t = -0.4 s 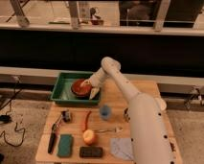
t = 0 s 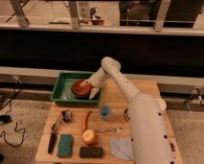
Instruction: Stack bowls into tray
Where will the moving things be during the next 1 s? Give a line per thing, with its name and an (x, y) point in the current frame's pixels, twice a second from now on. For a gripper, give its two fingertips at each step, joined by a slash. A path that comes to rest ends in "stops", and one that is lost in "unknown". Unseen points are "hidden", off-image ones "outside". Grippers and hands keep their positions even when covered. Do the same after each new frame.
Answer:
robot's right gripper: (89, 98)/(80, 86) (89, 97)/(81, 84) (91, 91)/(82, 78)

